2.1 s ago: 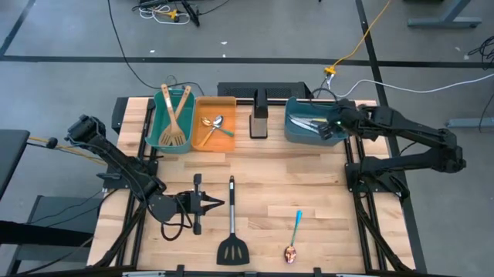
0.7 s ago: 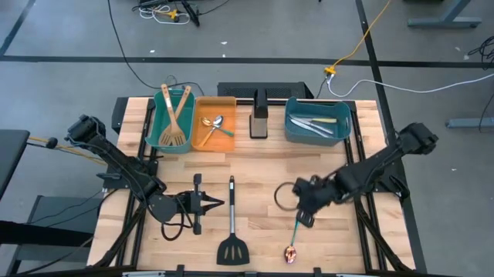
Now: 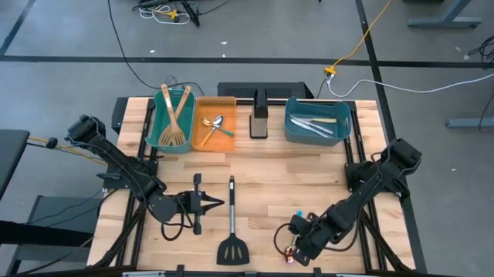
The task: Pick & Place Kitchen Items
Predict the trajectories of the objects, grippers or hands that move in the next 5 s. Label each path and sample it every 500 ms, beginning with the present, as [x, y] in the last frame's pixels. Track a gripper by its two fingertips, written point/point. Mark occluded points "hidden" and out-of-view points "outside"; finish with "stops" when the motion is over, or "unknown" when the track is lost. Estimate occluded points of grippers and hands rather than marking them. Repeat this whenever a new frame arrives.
robot's right gripper: [295, 246]/[296, 244] [292, 253]/[292, 250] [293, 248]/[292, 246] [294, 246]/[290, 241] [297, 249]/[290, 240] [295, 249]/[289, 241] [294, 247]/[288, 239] [294, 247]/[288, 239] [294, 247]/[287, 239] [291, 245]/[288, 241] [291, 242]/[291, 242]

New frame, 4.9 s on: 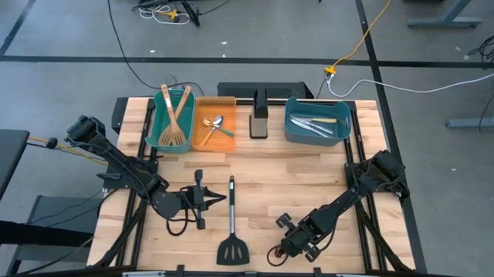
iridescent spoon with blue handle: [291, 237] [291, 236] [289, 230] [280, 223] [270, 213] [259, 203] [250, 194] [248, 186] [247, 183] stops
robot's left gripper: [227, 197]/[227, 198] [227, 197]/[227, 198] [227, 197]/[227, 198] [227, 197]/[227, 198] [227, 197]/[227, 198] [227, 197]/[227, 197] [230, 191]/[230, 192] [234, 183]/[234, 184] [239, 180]/[239, 180] [241, 181]/[241, 187] [245, 174]/[246, 187]
robot's right gripper: [291, 242]/[291, 242] [290, 242]/[290, 241] [287, 236]/[287, 236] [279, 227]/[279, 226] [267, 213]/[267, 213] [257, 201]/[257, 201] [249, 193]/[249, 193] [245, 184]/[245, 184] [245, 183]/[245, 183] stops

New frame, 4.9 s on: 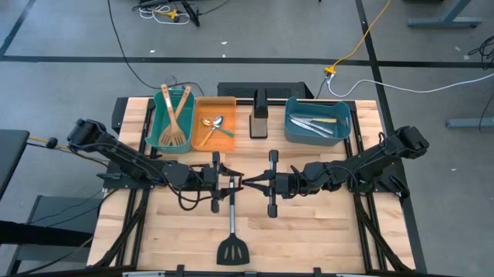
iridescent spoon with blue handle: [244, 182] [244, 182] [244, 182] [244, 182] [243, 182] [243, 180] [243, 176] [233, 161] [220, 145] [216, 133] [213, 120]
robot's left gripper: [244, 175]/[244, 188] [251, 174]/[251, 188] [253, 172]/[253, 186] [253, 173]/[253, 185] [253, 178]/[253, 181] [253, 180]/[253, 182] [254, 179]/[254, 181] [249, 173]/[249, 175] [224, 151]/[225, 153] [215, 130]/[216, 132] [209, 118]/[210, 119]
robot's right gripper: [241, 182]/[242, 181] [241, 182]/[241, 182] [241, 182]/[241, 182] [241, 183]/[241, 182] [241, 182]/[241, 182] [241, 182]/[241, 181] [242, 177]/[242, 175] [247, 180]/[248, 178] [259, 189]/[259, 186] [260, 208]/[260, 205] [261, 212]/[262, 209]

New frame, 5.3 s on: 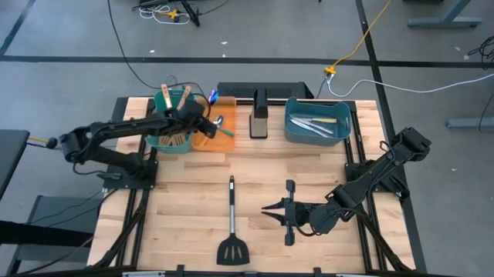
iridescent spoon with blue handle: [211, 112] [214, 114] [218, 124] [225, 125] stops
robot's left gripper: [209, 122]/[210, 122] [212, 126]/[213, 127] [212, 125]/[214, 125] [213, 125]/[215, 125] [215, 125]/[216, 126] [224, 159]/[225, 161] [224, 186]/[224, 189] [219, 215]/[218, 217] [218, 235]/[216, 237] [226, 227]/[225, 229] [231, 225]/[230, 227]

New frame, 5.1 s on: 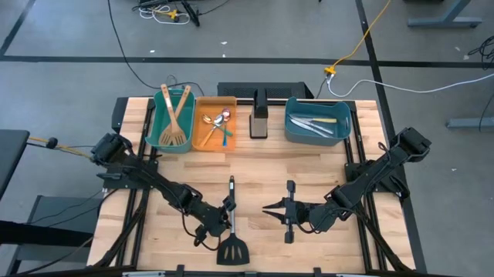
robot's left gripper: [232, 226]/[230, 227] [232, 229]/[231, 231] [233, 229]/[230, 231] [235, 226]/[229, 232] [235, 225]/[229, 233] [237, 218]/[231, 224] [236, 216]/[230, 222] [233, 211]/[226, 216] stops

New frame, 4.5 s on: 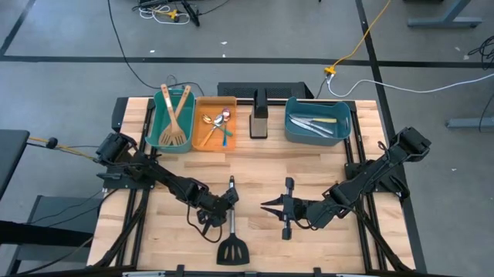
robot's left gripper: [234, 209]/[228, 213] [235, 209]/[228, 214] [240, 211]/[233, 216] [237, 211]/[235, 212] [237, 212]/[235, 214] [240, 214]/[235, 216] [241, 214]/[236, 215] [241, 215]/[236, 216] [241, 220]/[234, 221] [234, 223]/[227, 225] [233, 224]/[227, 226]

